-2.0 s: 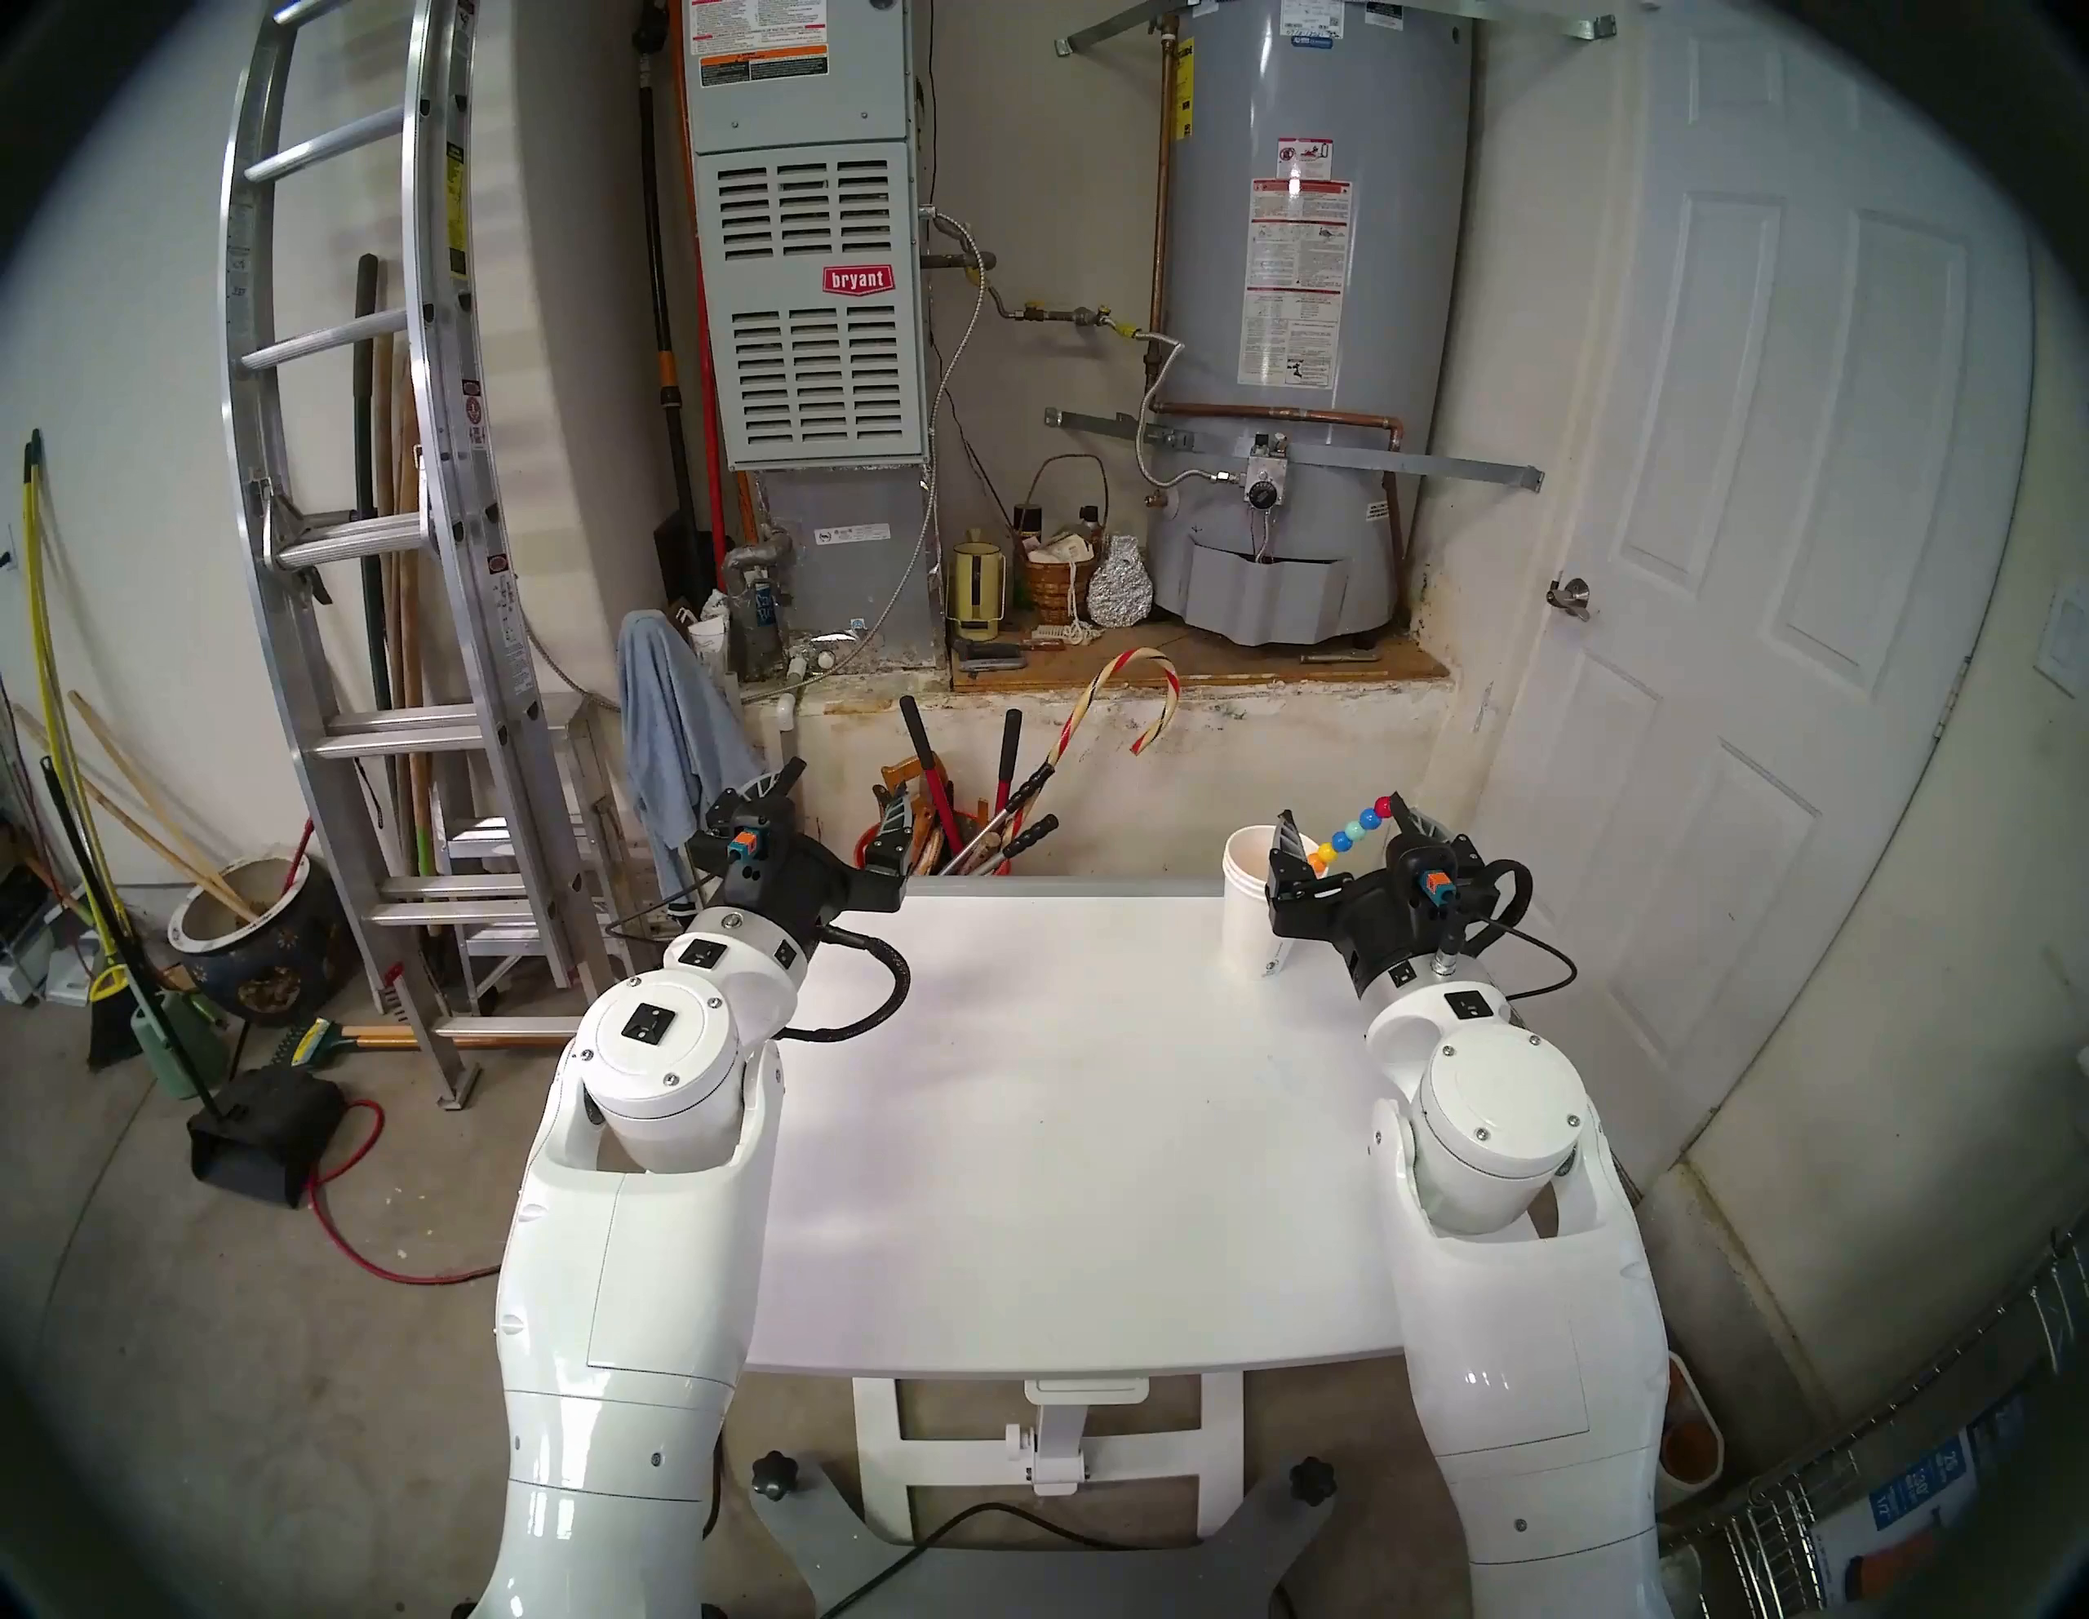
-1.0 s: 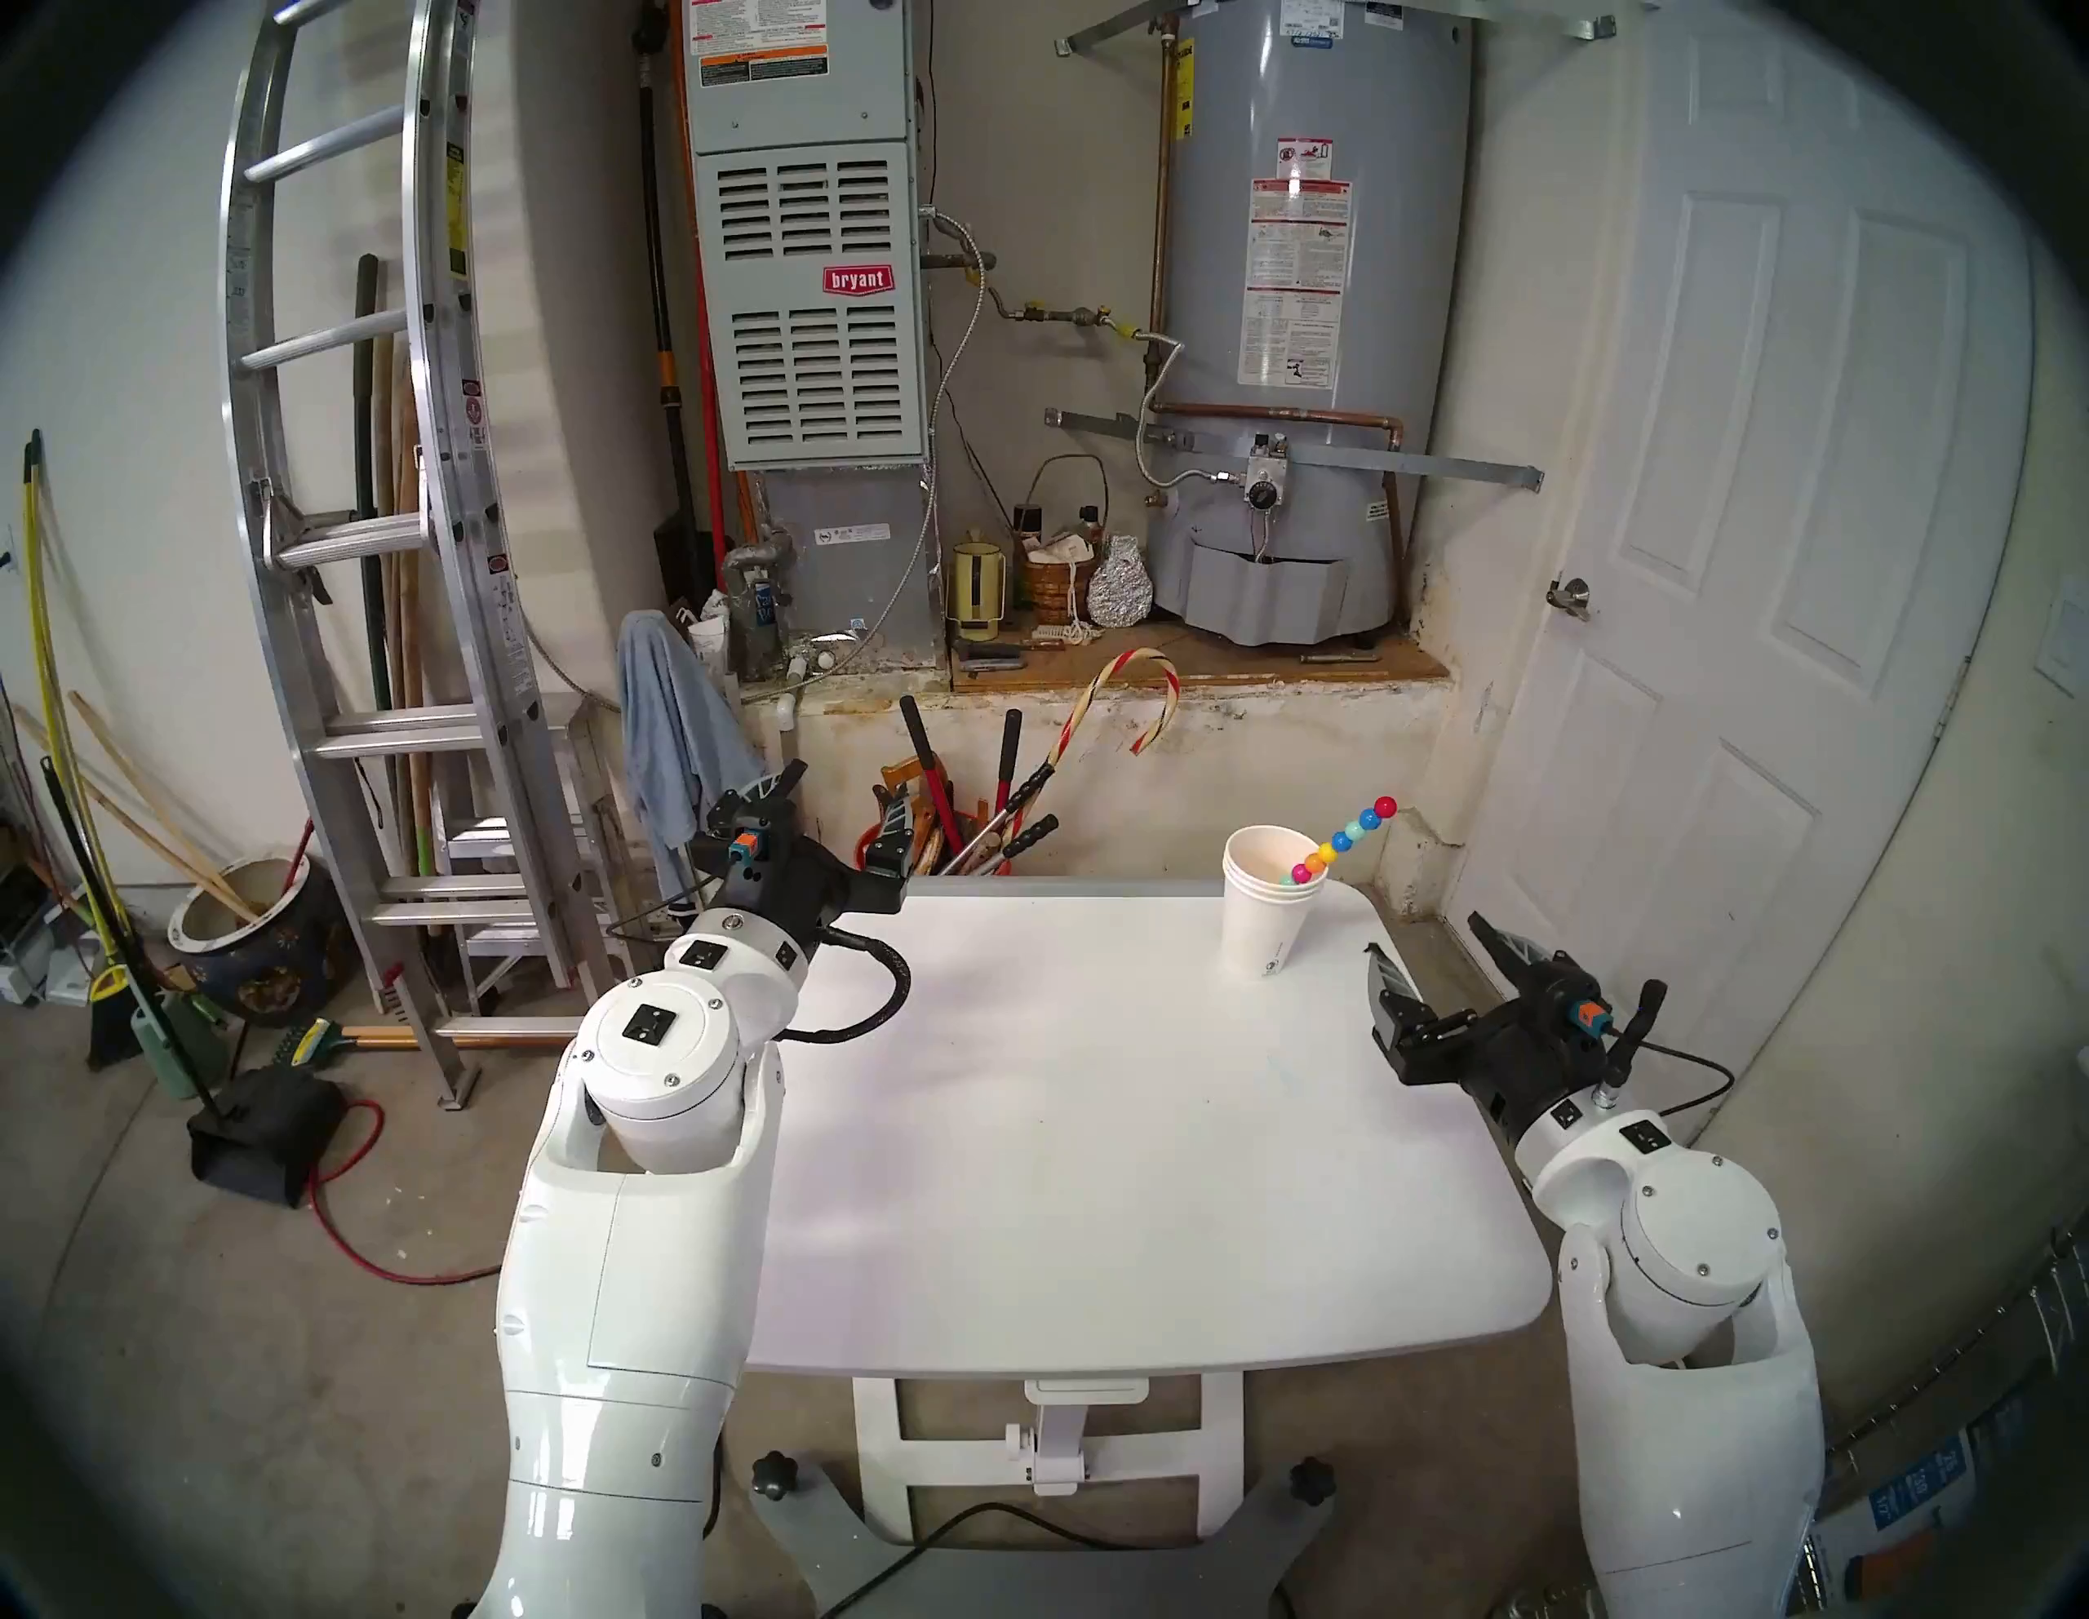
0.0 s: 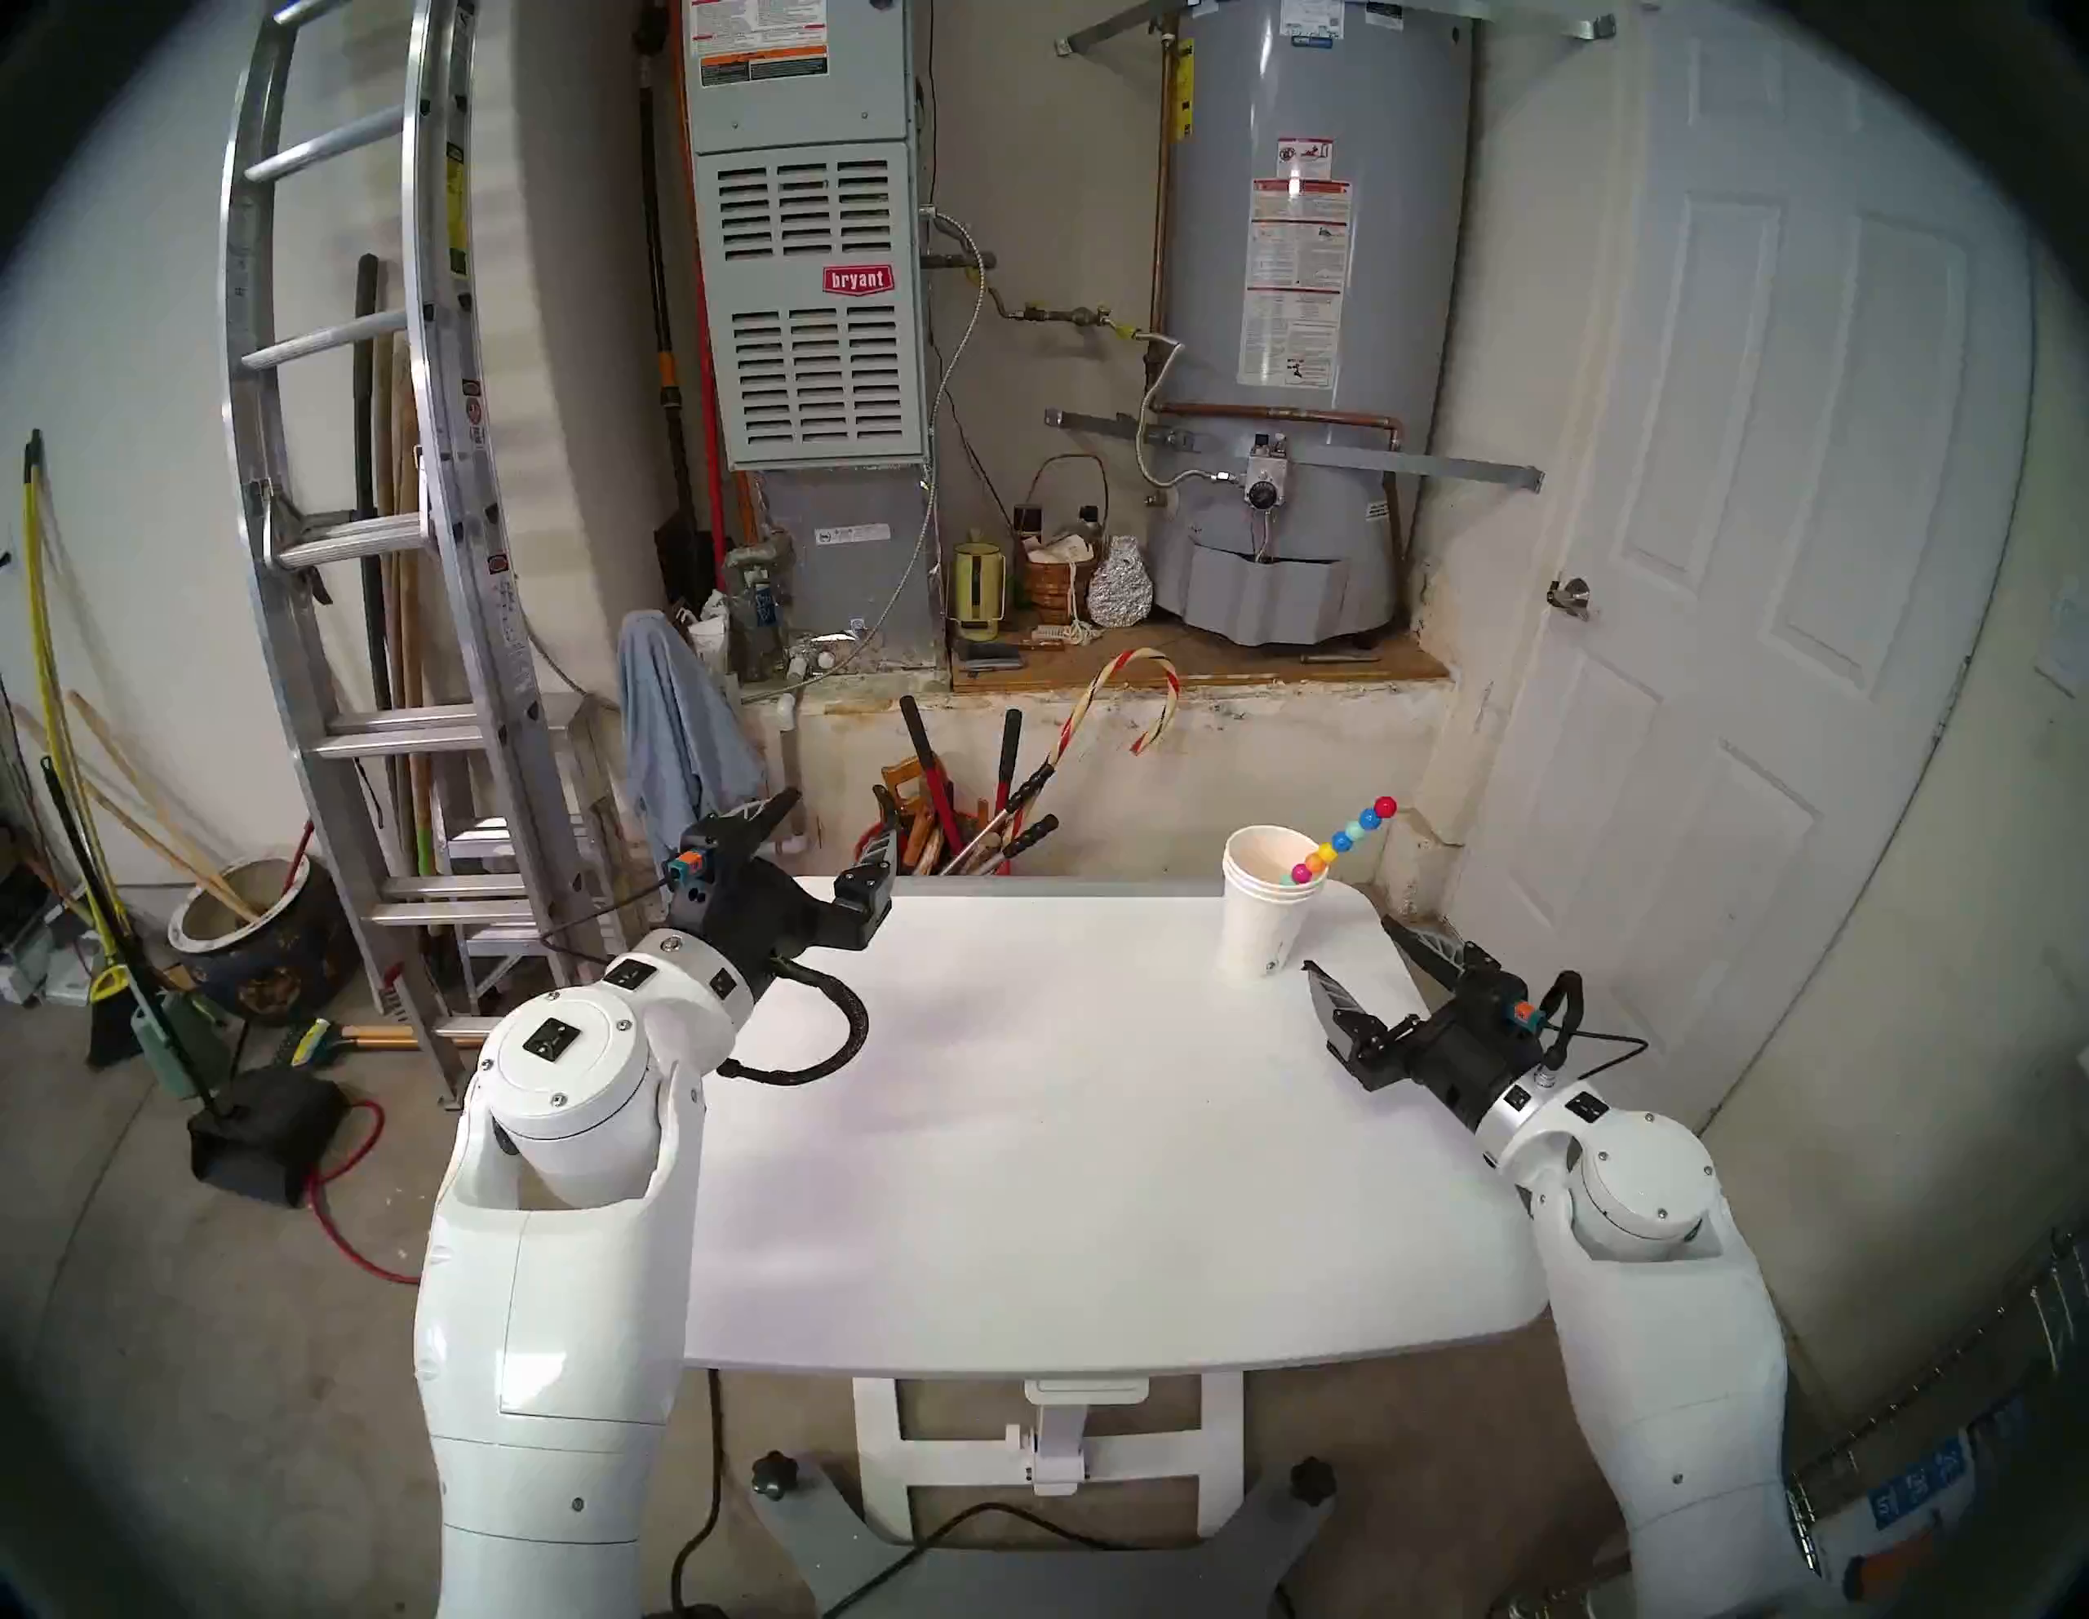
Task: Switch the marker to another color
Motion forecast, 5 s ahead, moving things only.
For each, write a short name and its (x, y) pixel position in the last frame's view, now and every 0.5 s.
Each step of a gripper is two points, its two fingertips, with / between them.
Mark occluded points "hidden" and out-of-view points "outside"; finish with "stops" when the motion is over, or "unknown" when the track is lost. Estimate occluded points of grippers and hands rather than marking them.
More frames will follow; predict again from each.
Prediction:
white paper cup: (1266, 898) (1266, 898) (1266, 898) (1260, 894) (1252, 892) (1217, 871) (1175, 845) (1133, 819) (1079, 876) (1025, 933) (980, 983)
beaded marker section with red and blue end: (1342, 842) (1342, 842) (1342, 842) (1335, 836) (1324, 830) (1291, 810) (1253, 785) (1214, 761) (1159, 810) (1105, 858) (1057, 903)
robot's left gripper: (796, 794)/(891, 819) (799, 796)/(893, 821) (796, 792)/(890, 817) (797, 784)/(892, 809) (792, 781)/(887, 805) (778, 781)/(874, 803) (765, 783)/(861, 804) (749, 788)/(844, 808) (732, 790)/(826, 810) stops
robot's right gripper: (1384, 927)/(1309, 963) (1345, 904)/(1276, 943) (1332, 886)/(1267, 925) (1310, 871)/(1248, 910) (1289, 869)/(1229, 909) (1278, 865)/(1217, 902) (1248, 831)/(1217, 853) (1159, 812)/(1134, 838) (1082, 871)/(1059, 896) (1033, 934)/(1010, 962) (1007, 968)/(983, 1000)

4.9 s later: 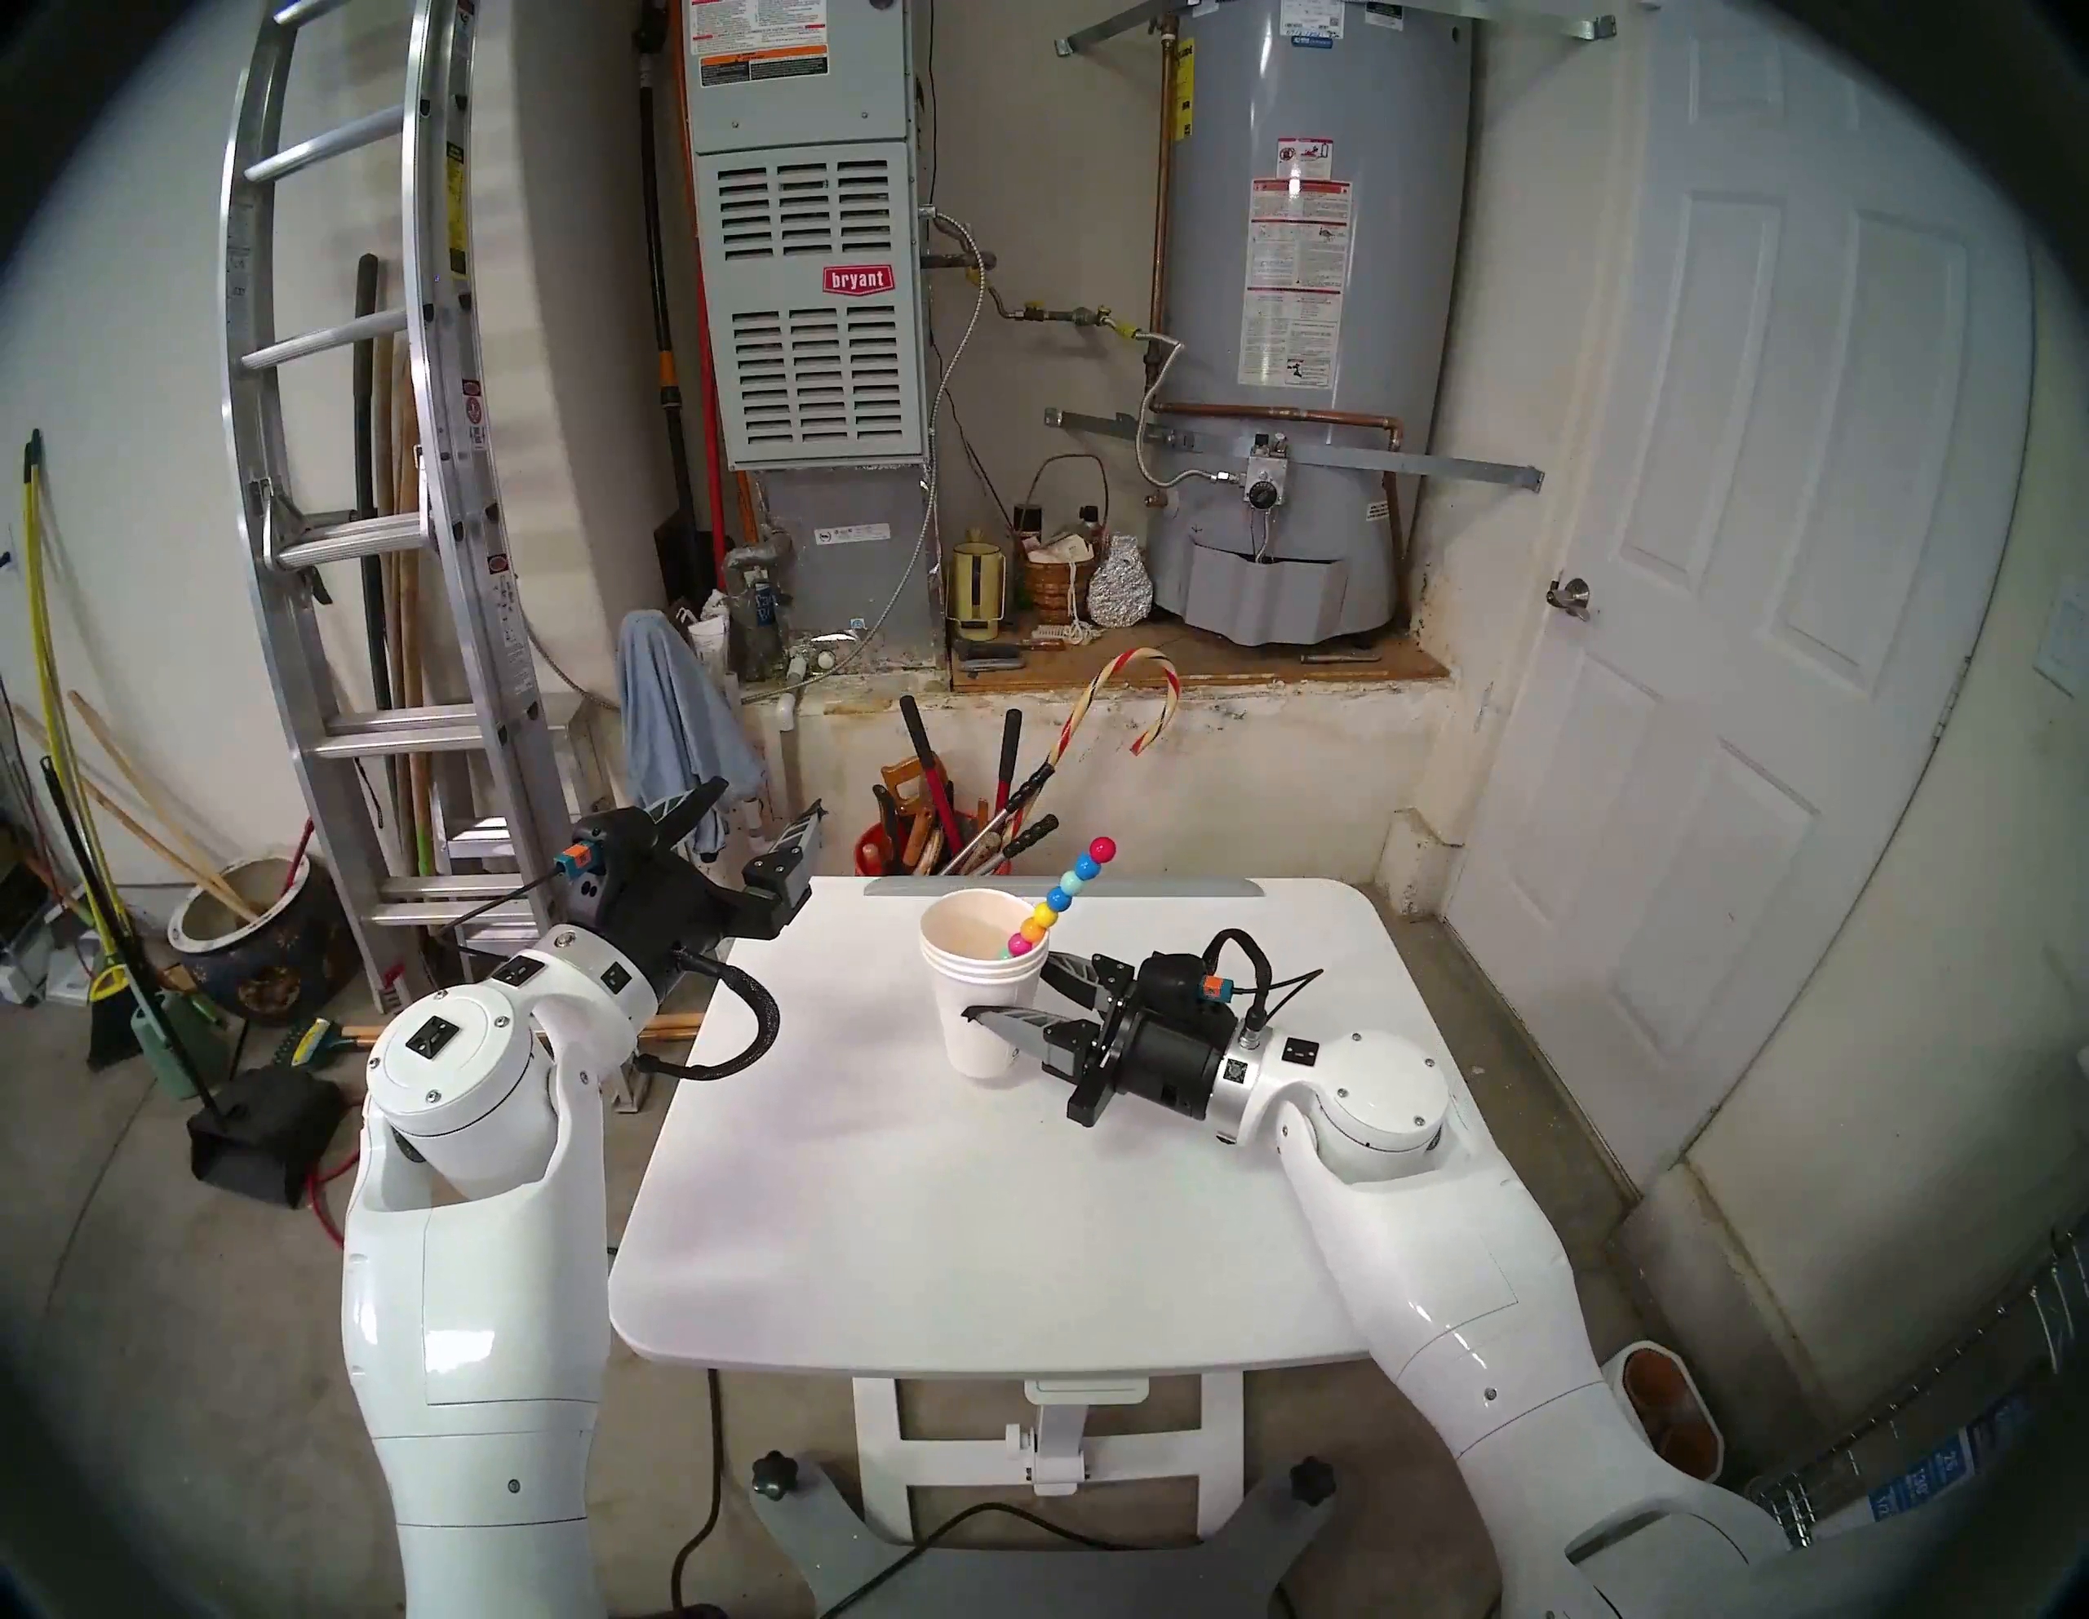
beaded marker section with red and blue end: (1061, 898) (1043, 924) (1034, 943) stops
robot's right gripper: (1009, 965)/(986, 997) (992, 990)/(968, 1025) (989, 1005)/(965, 1041) (997, 999)/(967, 1044) (1017, 980)/(965, 1055) (1095, 972)/(1044, 1051) (1095, 922)/(1039, 1000) (1071, 910)/(1013, 985) (1061, 911)/(1013, 972) (1048, 926)/(1024, 957) (1050, 924)/(1032, 947)

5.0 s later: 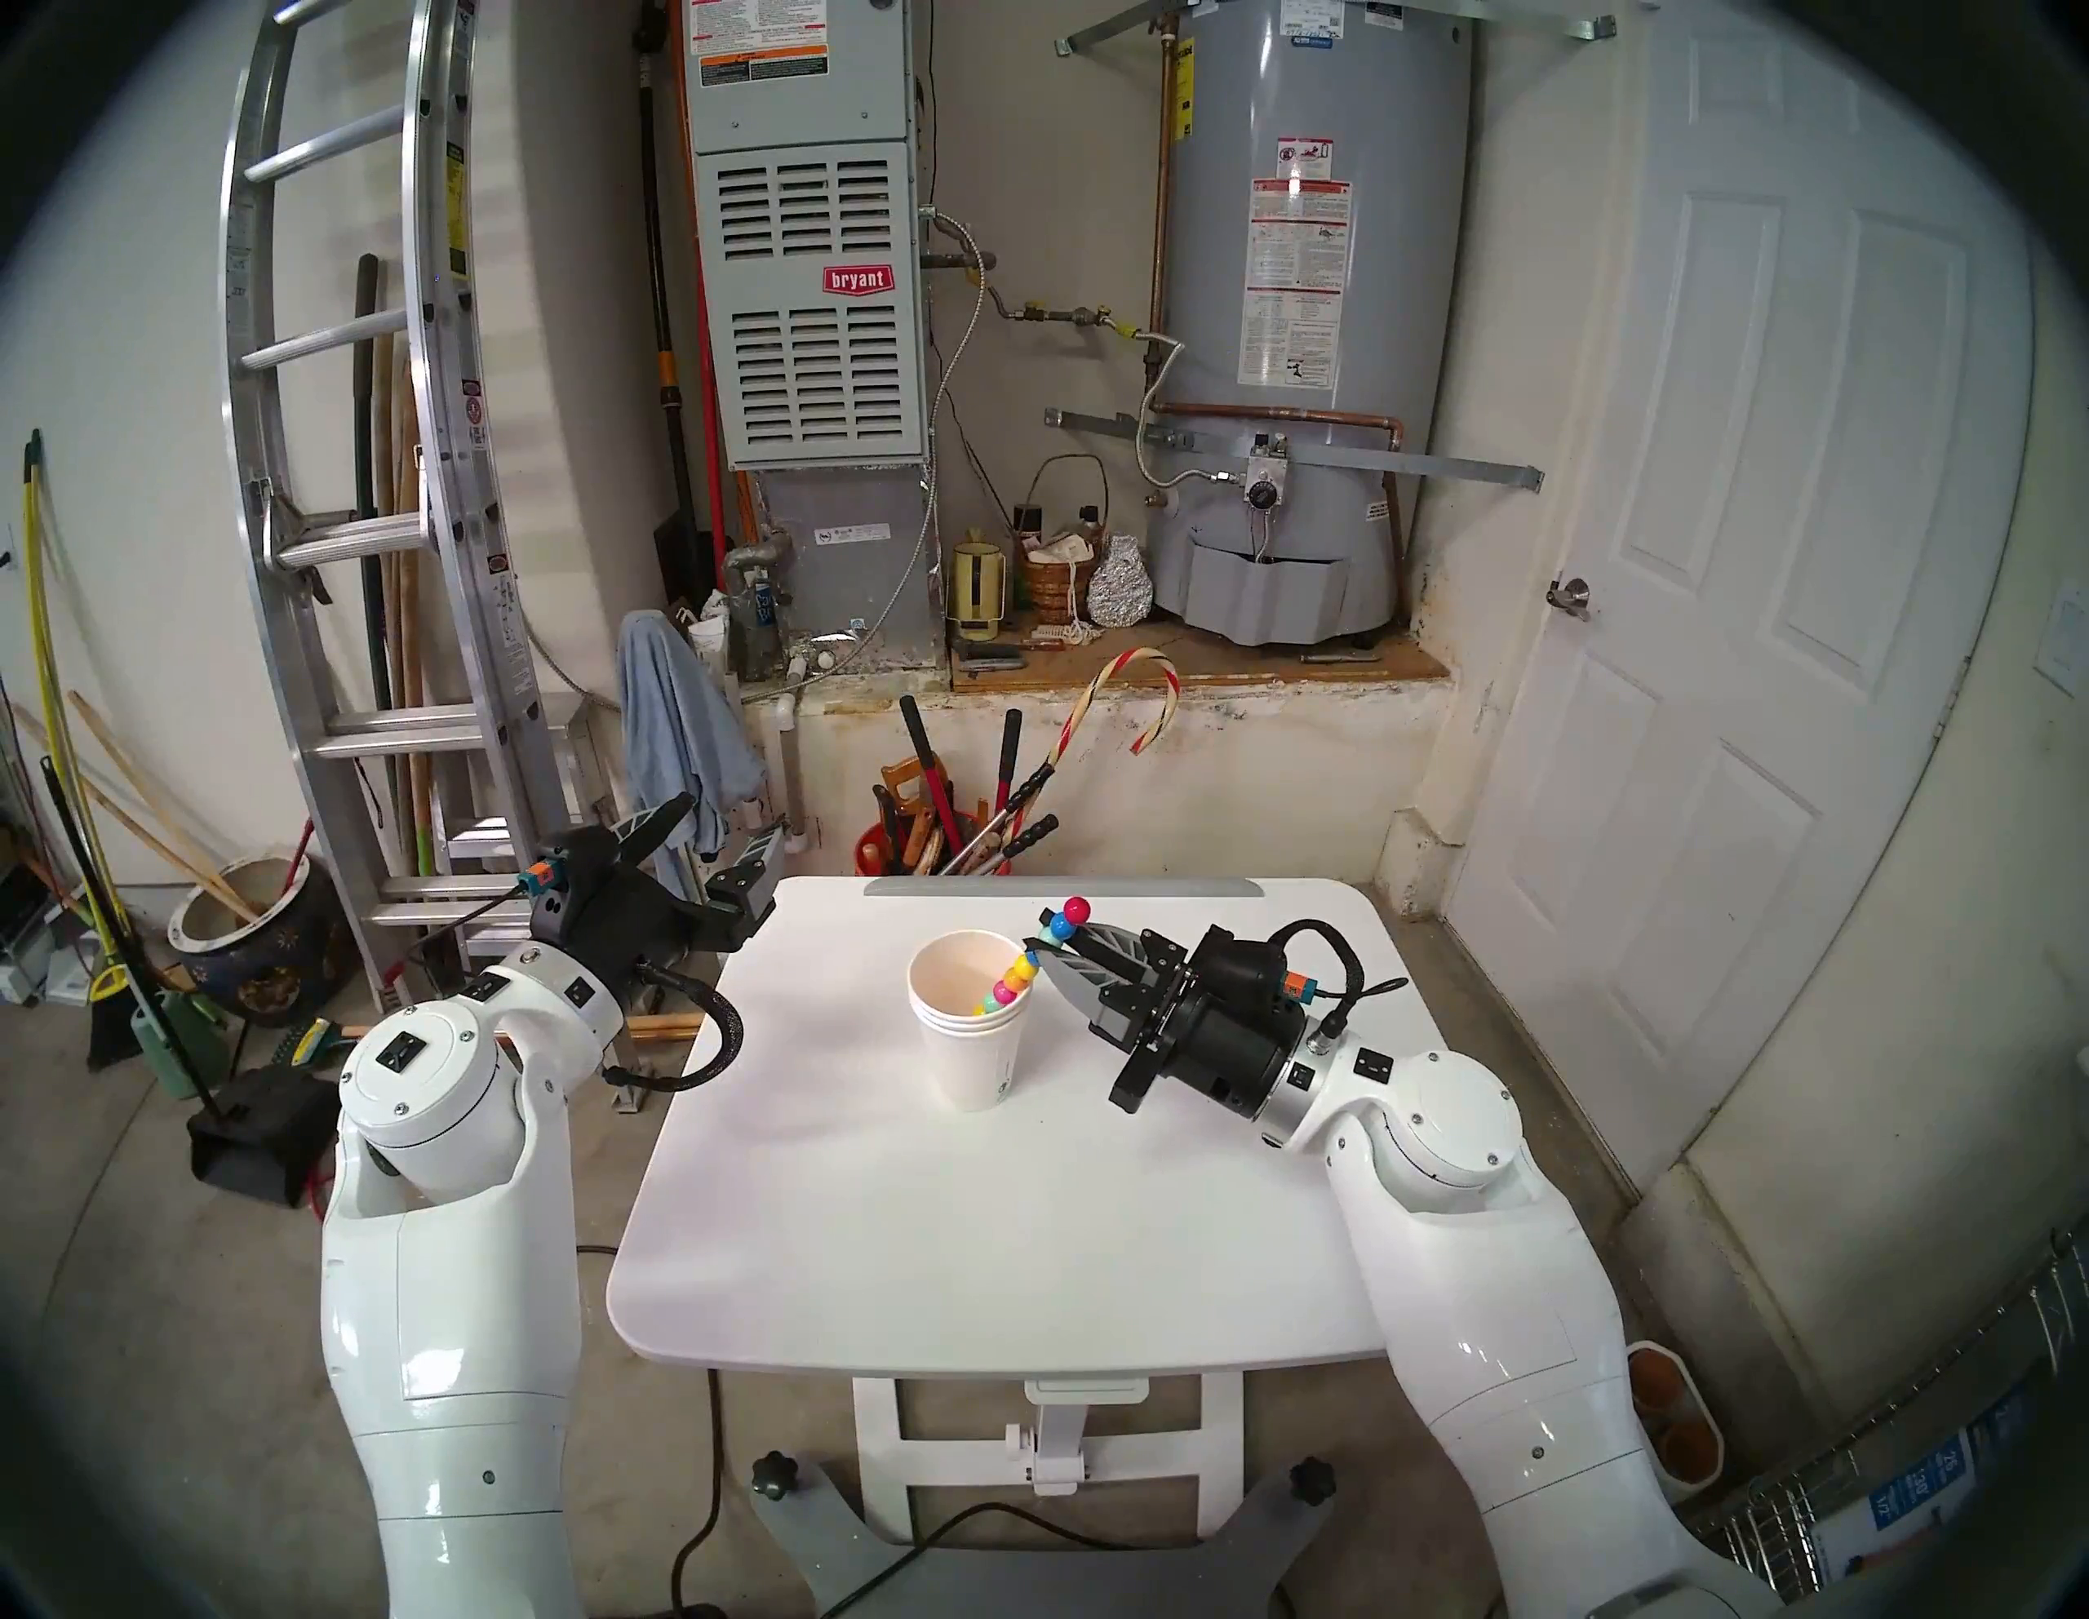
beaded marker section with red and blue end: (1038, 953) (1025, 943) (1035, 878) (1067, 769) (1064, 692) (1029, 679) (990, 668) (967, 647) (952, 647) (939, 652) (928, 659)
beaded marker section with mint green end: (966, 1038) (963, 1035) (977, 971) (1010, 873) (1009, 805) (992, 788) (968, 780) (950, 764) (937, 766) (926, 772) (915, 780)
robot's left gripper: (689, 799)/(779, 817) (680, 799)/(770, 817) (673, 802)/(764, 820) (673, 794)/(764, 812) (675, 765)/(767, 785) (739, 709)/(832, 740) (813, 711)/(900, 753) (849, 734)/(930, 781) (864, 726)/(944, 777) (871, 721)/(951, 772) (880, 721)/(961, 772)
robot's right gripper: (1050, 924)/(1032, 947) (1032, 920)/(1022, 932) (1035, 862)/(1028, 869) (1076, 740)/(1069, 747) (1122, 598)/(1115, 602) (1029, 651)/(1021, 655) (993, 637)/(986, 643) (963, 618)/(957, 624) (948, 611)/(942, 618) (936, 621)/(931, 629) (924, 631)/(919, 639)

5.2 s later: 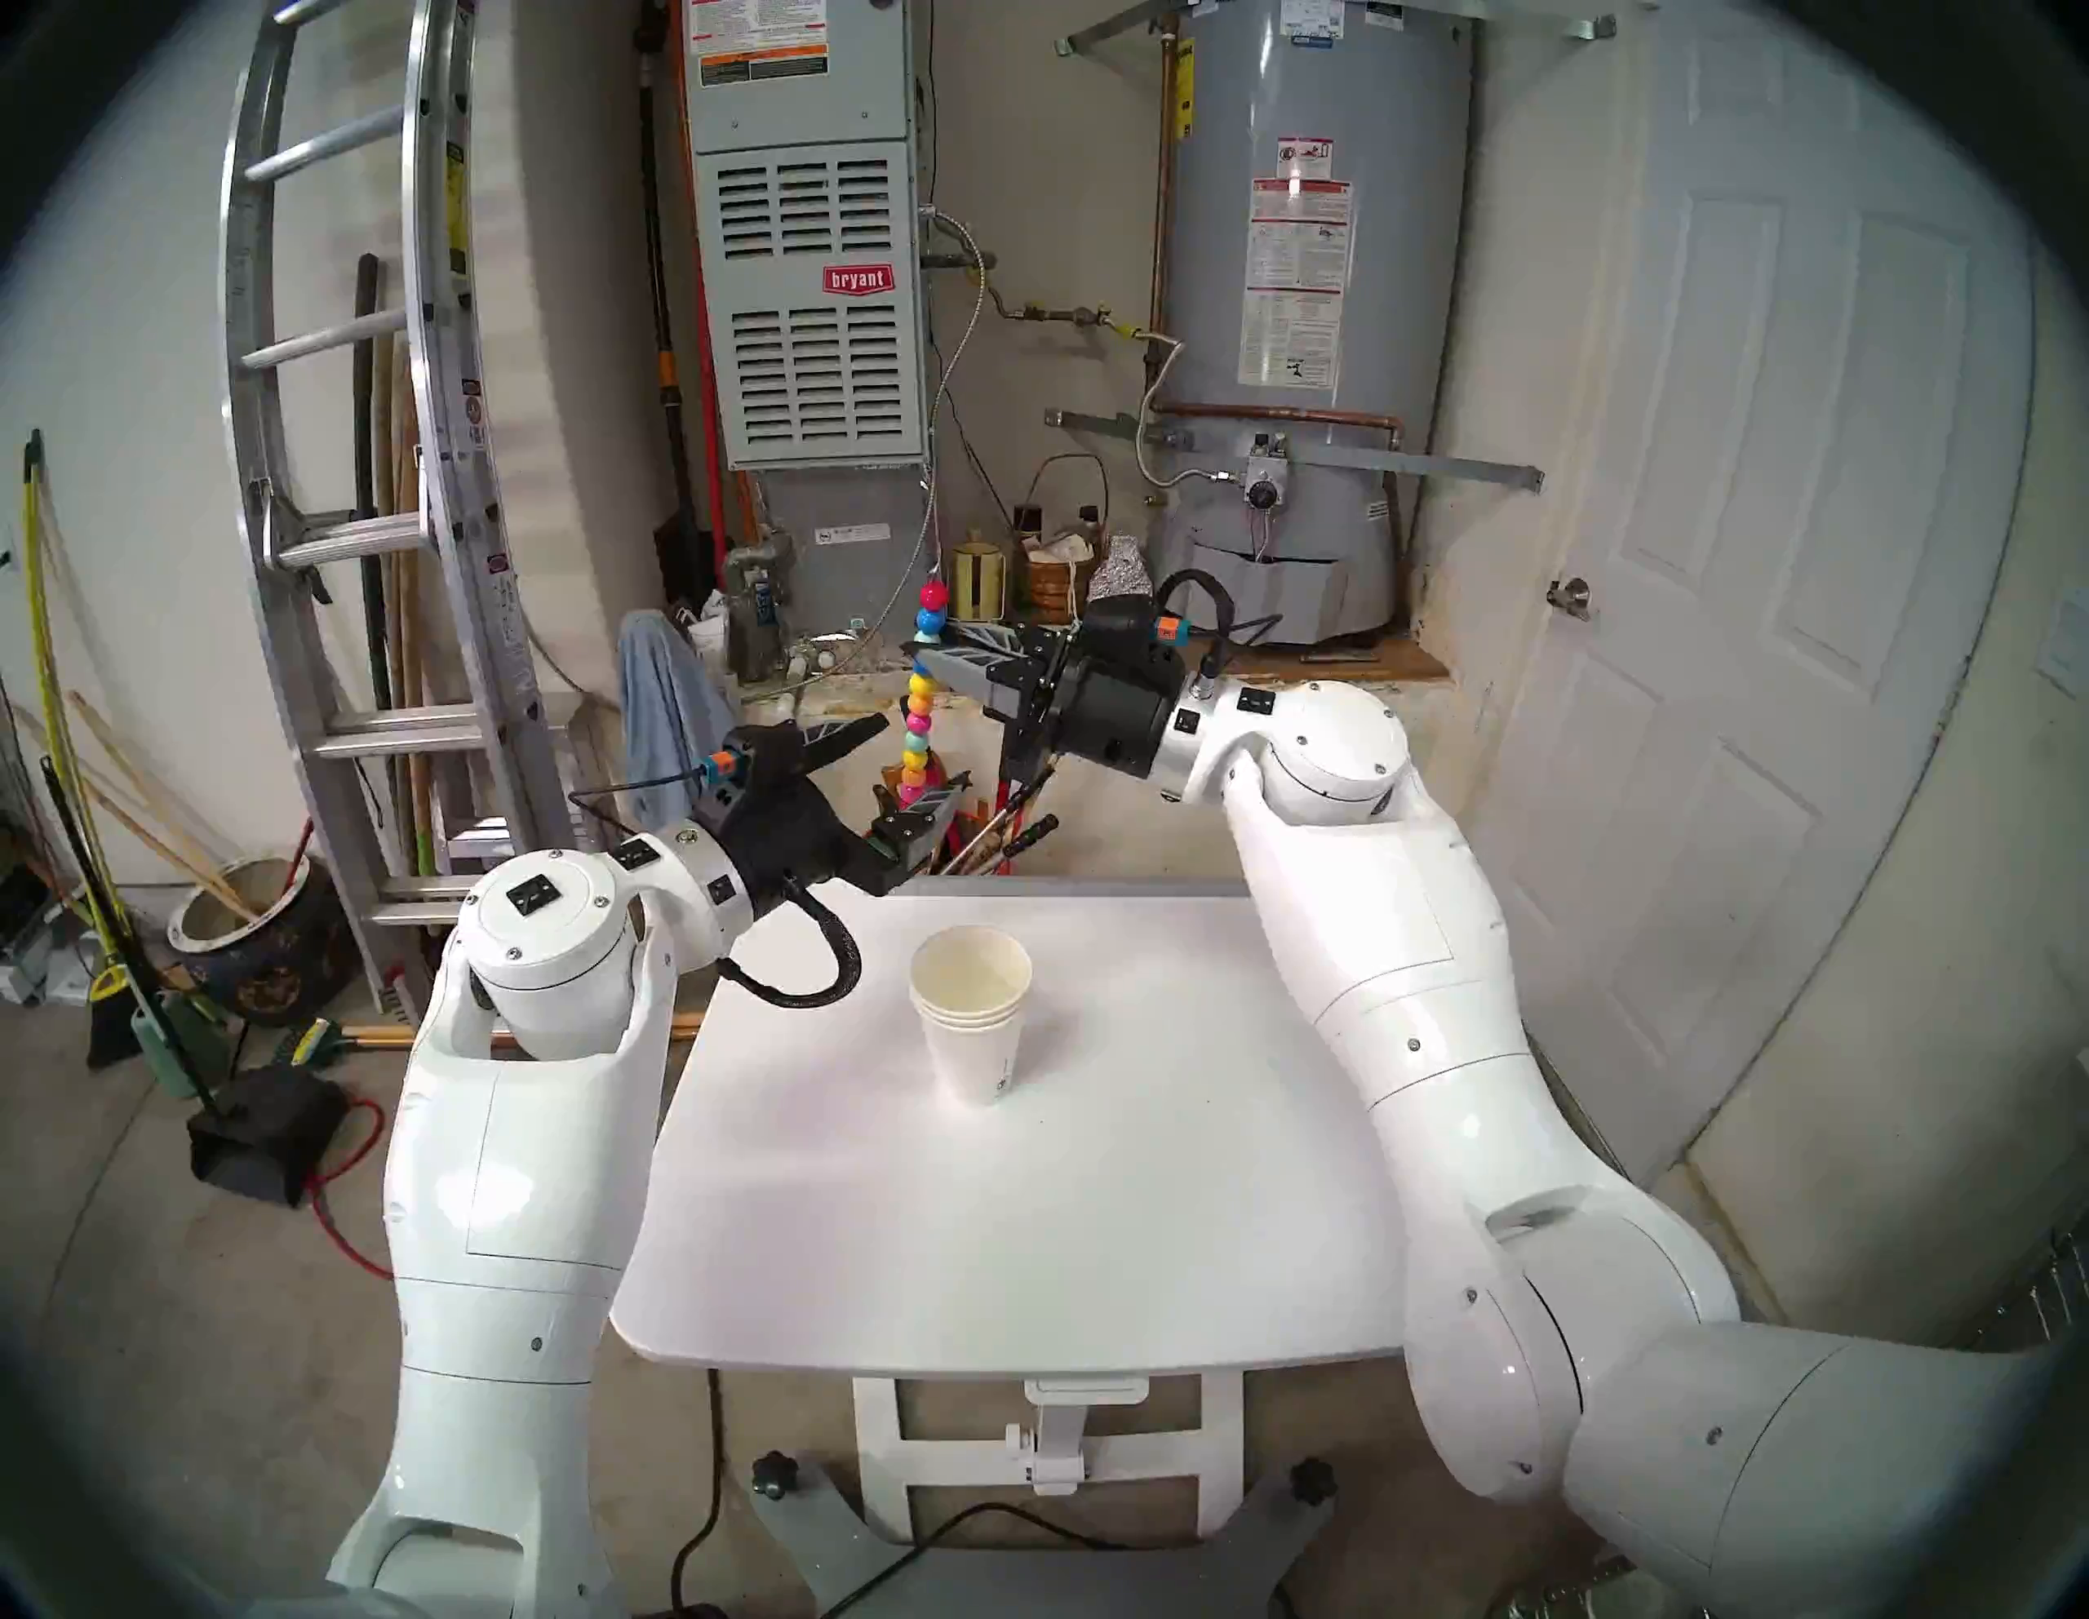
beaded marker section with red and blue end: (924, 663) (921, 663) (920, 663) (920, 663) (927, 663) (956, 627) (960, 686) (955, 725) (934, 734) (916, 742) (912, 747)
beaded marker section with mint green end: (911, 783) (908, 775) (907, 774) (907, 774) (898, 774) (898, 852) (820, 711) (788, 623) (823, 614) (852, 608) (855, 613)
robot's left gripper: (882, 722)/(962, 773) (897, 731)/(948, 763) (905, 740)/(940, 761) (907, 737)/(940, 758) (909, 746)/(924, 755) (911, 807)/(924, 816) (828, 707)/(844, 714) (750, 526)/(768, 530) (808, 527)/(825, 530) (844, 546)/(860, 549) (844, 552)/(859, 555)
robot's right gripper: (921, 631)/(915, 639) (917, 638)/(911, 645) (910, 646)/(905, 654) (916, 637)/(910, 645) (926, 634)/(920, 642) (957, 593)/(952, 598) (980, 631)/(976, 637) (933, 715)/(930, 722) (908, 712)/(905, 720) stops

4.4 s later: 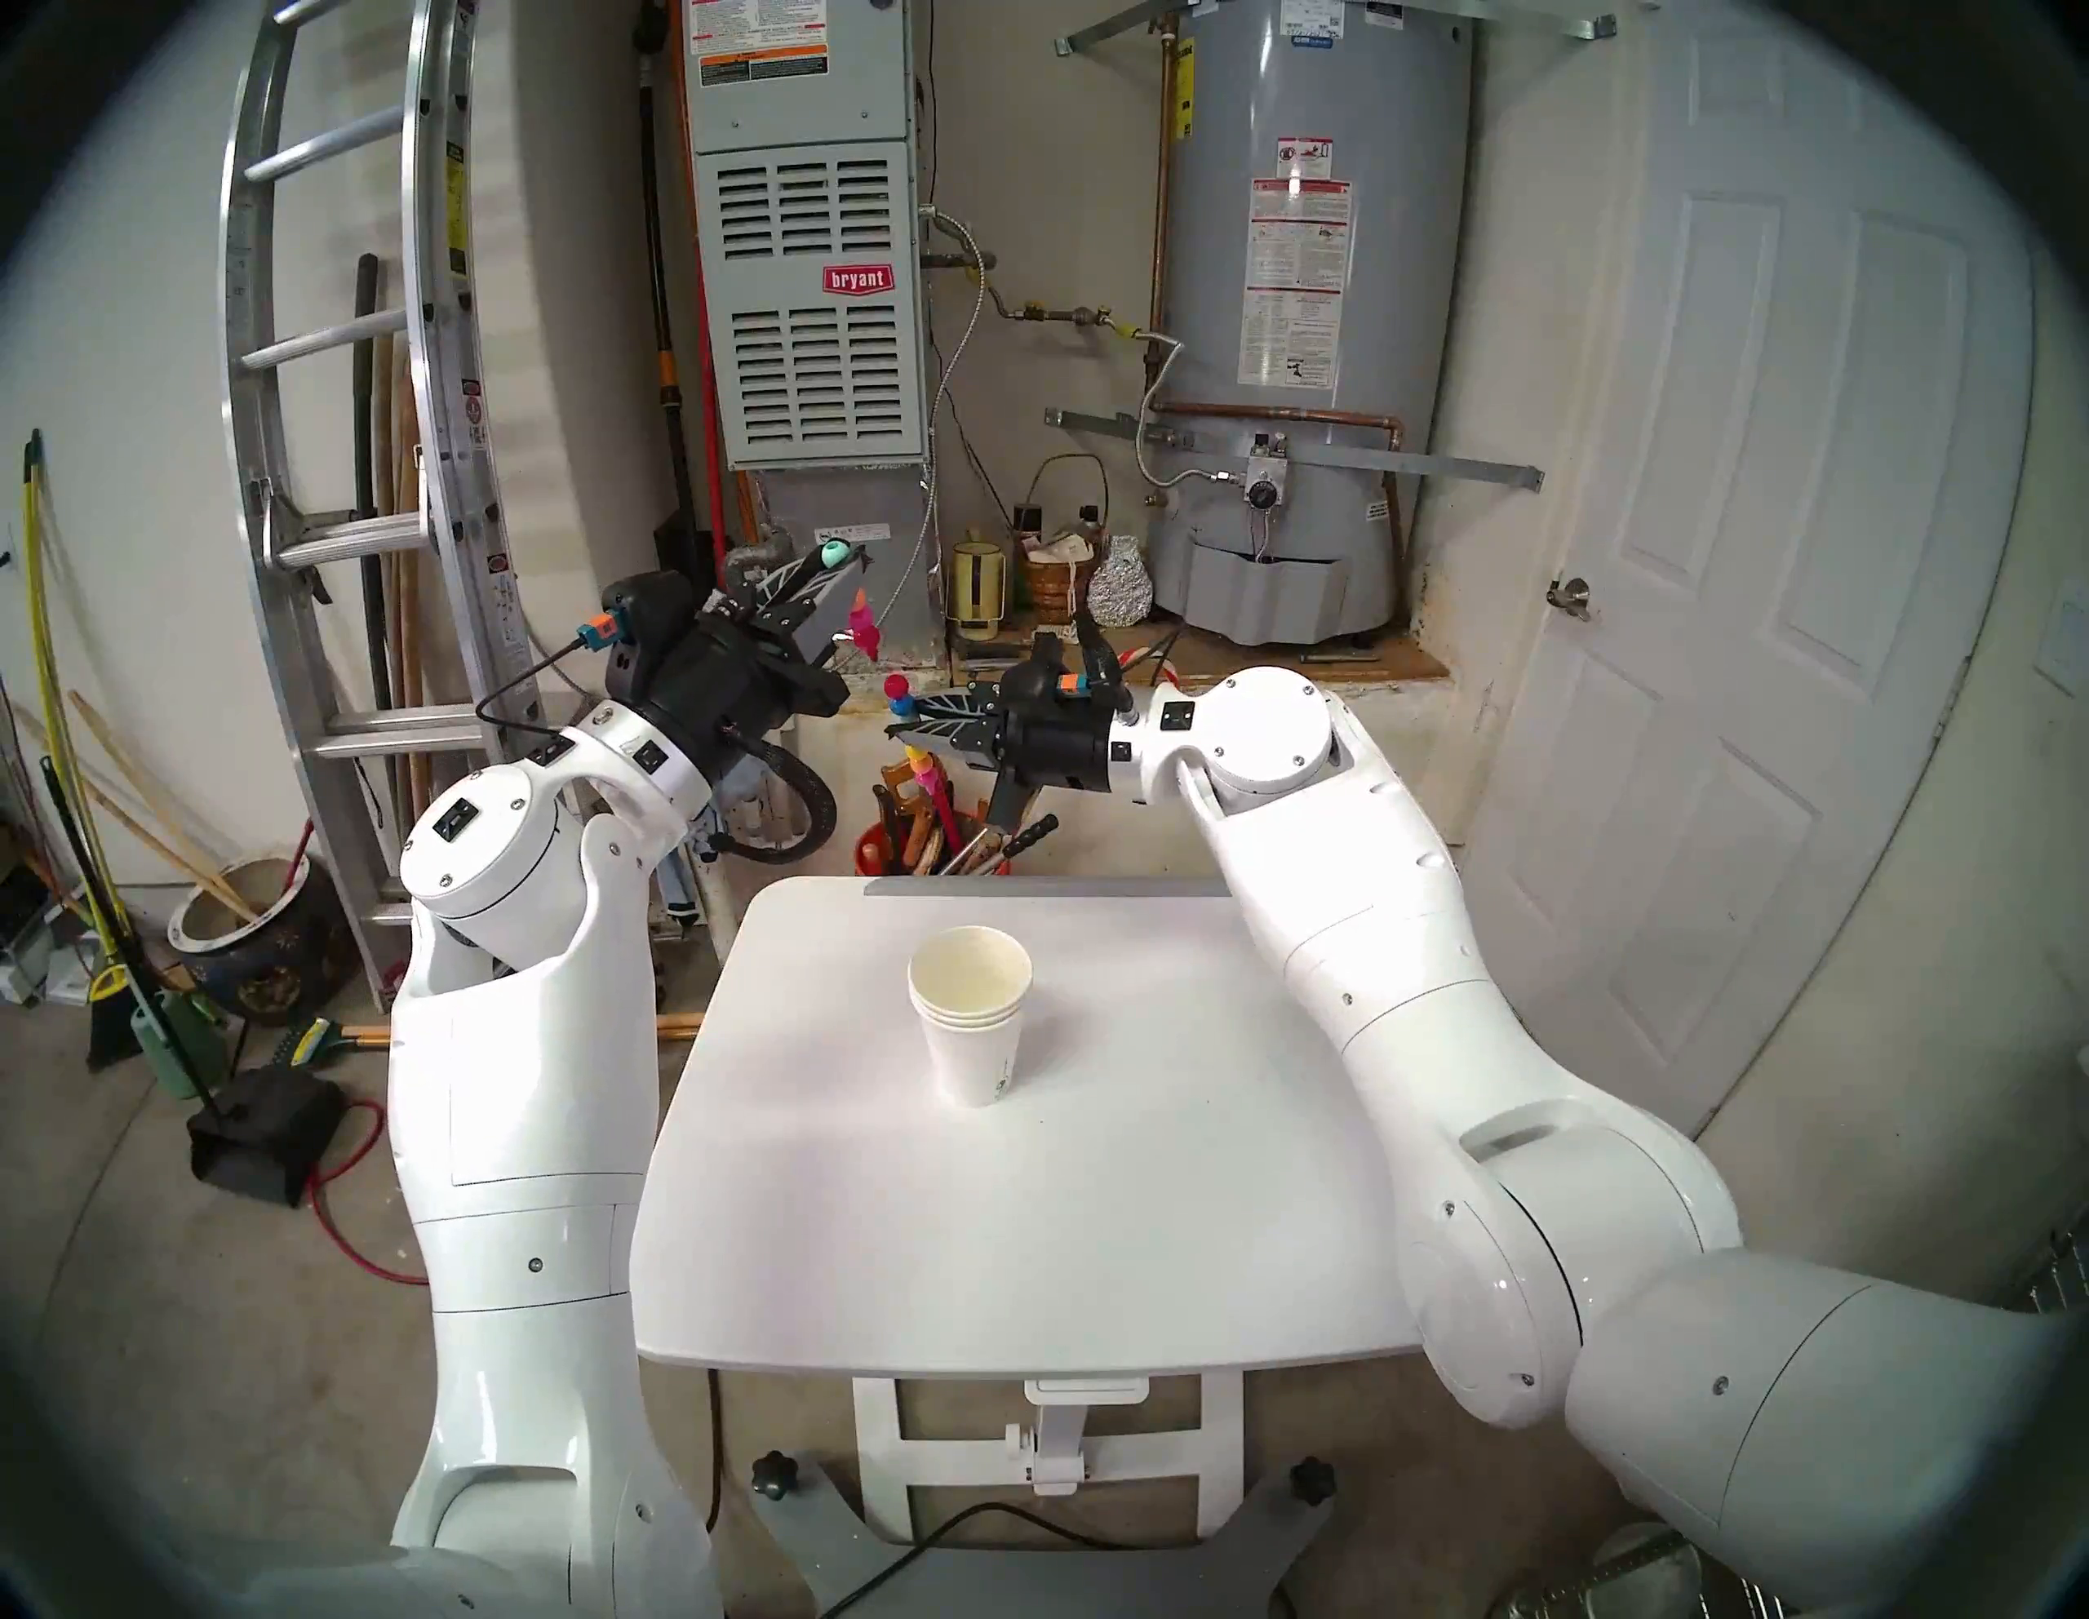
beaded marker section with mint green end: (852, 607) (854, 612) (857, 616) (859, 621) (862, 627) (865, 633) (865, 634) stops
robot's left gripper: (843, 546)/(859, 549) (843, 549)/(858, 553) (847, 556)/(862, 560) (848, 562)/(862, 566) (844, 564)/(859, 569) (854, 572)/(869, 576) (846, 573)/(861, 577) (848, 575)/(863, 580) (857, 577)/(872, 582) stops

